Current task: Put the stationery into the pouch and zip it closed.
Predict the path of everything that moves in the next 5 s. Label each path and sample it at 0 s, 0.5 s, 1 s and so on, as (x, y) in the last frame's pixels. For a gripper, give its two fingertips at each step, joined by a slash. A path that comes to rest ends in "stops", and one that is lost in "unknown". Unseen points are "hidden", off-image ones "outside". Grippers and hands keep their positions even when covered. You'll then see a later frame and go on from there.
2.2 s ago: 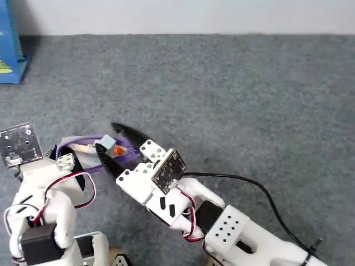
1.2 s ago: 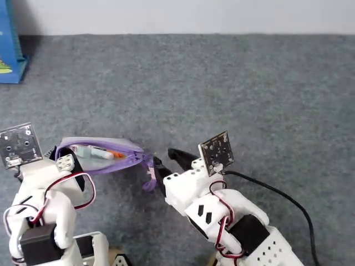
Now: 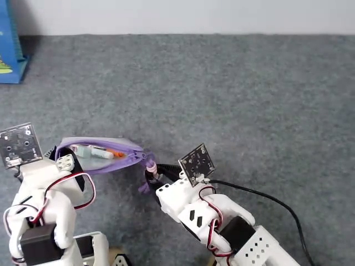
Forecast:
purple mesh zipper pouch: (98, 155) (99, 155) (118, 151) (142, 137) (191, 144) (192, 144) (192, 141) (192, 140) (193, 137) (188, 135) (181, 136)
light blue eraser: (84, 151) (84, 151) hidden hidden (188, 122) (189, 123) (190, 123) (190, 122) (190, 120) (186, 121) (177, 123)
green and white glue stick: hidden hidden hidden hidden (165, 134) (164, 134) (164, 134) (164, 134) (165, 134) (160, 134) (152, 137)
cream and white pen: (95, 152) (96, 152) (118, 151) hidden (179, 134) (183, 135) (184, 134) (184, 133) (184, 131) (180, 131) (172, 133)
orange-capped marker: (105, 151) (107, 154) (126, 156) hidden (172, 140) (176, 140) (176, 138) (177, 137) (178, 136) (174, 136) (166, 138)
left gripper: (56, 146)/(60, 148) (57, 147)/(62, 149) (82, 139)/(87, 141) (124, 122)/(151, 132) (168, 126)/(198, 145) (139, 127)/(168, 142) (160, 152)/(182, 181) (172, 152)/(190, 177) (182, 156)/(190, 170) (178, 157)/(182, 166) (172, 158)/(176, 166)
right gripper: (146, 170)/(152, 165) (153, 175)/(158, 171) (162, 180)/(168, 175) (168, 186)/(174, 180) (175, 186)/(181, 180) (189, 172)/(196, 168) (191, 168)/(199, 165) (192, 167)/(200, 164) (192, 166)/(201, 162) (203, 155)/(210, 151) (222, 141)/(228, 138)

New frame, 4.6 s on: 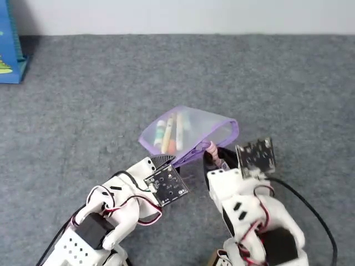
purple mesh zipper pouch: (186, 135) (179, 136) (172, 138) (166, 140) (169, 148) (174, 160) (178, 170) stops
light blue eraser: (185, 121) (175, 123) (165, 125) (157, 126) (158, 128) (161, 133) (165, 137) stops
green and white glue stick: (159, 134) (150, 138) (141, 142) (134, 145) (137, 149) (142, 154) (148, 158) stops
yellow pencil: (168, 134) (159, 137) (150, 141) (144, 144) (146, 148) (152, 156) (159, 163) stops
cream and white pen: (179, 131) (170, 133) (161, 136) (154, 138) (157, 142) (162, 149) (167, 155) stops
orange-capped marker: (173, 136) (164, 138) (156, 141) (149, 143) (152, 148) (158, 157) (165, 166) stops
left gripper: (176, 157)/(180, 165) (171, 158)/(175, 166) (166, 160)/(170, 167) (163, 161)/(167, 168) (157, 160)/(181, 180) (149, 156)/(188, 181) (127, 146)/(151, 156) (100, 147)/(104, 147) (105, 156)/(108, 156) (106, 165)/(110, 165) (106, 170)/(110, 171)
right gripper: (206, 151)/(213, 147) (225, 139)/(232, 135) (245, 126)/(251, 124) (258, 119)/(263, 116) (255, 120)/(260, 117) (251, 121)/(255, 118) (245, 133)/(249, 130) (242, 158)/(247, 155) (238, 173)/(243, 170) (235, 185)/(240, 182) (234, 194)/(239, 191)

